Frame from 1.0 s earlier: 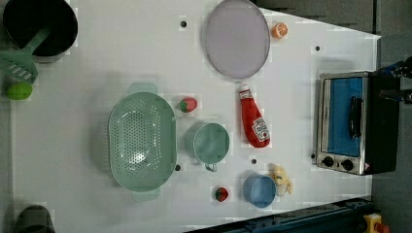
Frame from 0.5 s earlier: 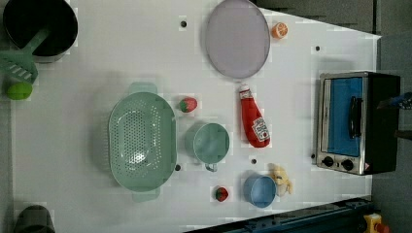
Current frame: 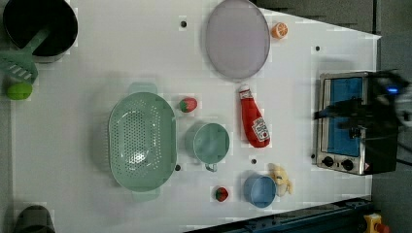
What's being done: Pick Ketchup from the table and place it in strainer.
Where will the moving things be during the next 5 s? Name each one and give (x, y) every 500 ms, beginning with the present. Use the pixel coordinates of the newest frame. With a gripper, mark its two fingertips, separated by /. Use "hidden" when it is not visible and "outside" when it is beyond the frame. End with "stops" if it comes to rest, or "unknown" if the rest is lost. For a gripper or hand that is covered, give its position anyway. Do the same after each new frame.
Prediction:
red ketchup bottle: (254, 119) (254, 119) (254, 120) (253, 121) (267, 116) (291, 108) (314, 100) (286, 116) (200, 138) (151, 144) (139, 143)
robot gripper: (314, 116)/(337, 126) (281, 121)/(297, 120) (268, 121)/(280, 122) (250, 128)/(266, 127) (258, 126)/(276, 125) (279, 120)/(300, 120) (300, 113)/(323, 115) (273, 129)/(297, 130) (190, 154)/(213, 154) (138, 158)/(162, 159) (146, 146)/(160, 148)

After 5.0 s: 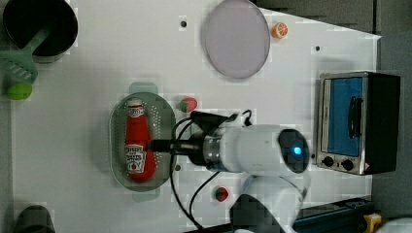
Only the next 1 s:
robot gripper: (147, 145)/(160, 147) (202, 104)/(217, 110) (320, 76)/(344, 103)

